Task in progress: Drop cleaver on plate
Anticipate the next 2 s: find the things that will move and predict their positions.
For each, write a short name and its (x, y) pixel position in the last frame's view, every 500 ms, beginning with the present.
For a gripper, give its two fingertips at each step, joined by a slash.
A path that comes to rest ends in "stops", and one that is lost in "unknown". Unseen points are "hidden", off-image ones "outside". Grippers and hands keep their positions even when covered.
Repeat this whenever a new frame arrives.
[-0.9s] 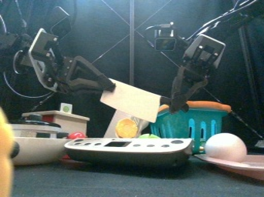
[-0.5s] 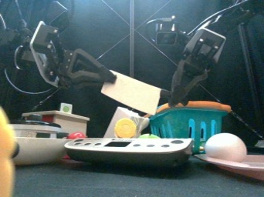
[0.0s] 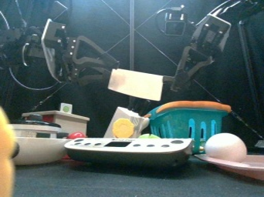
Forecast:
toy cleaver: (142, 84) (201, 87) (253, 95) (261, 134) (259, 154)
left gripper: (119, 63)/(113, 76) (113, 58)/(109, 71) (109, 56)/(106, 69) stops

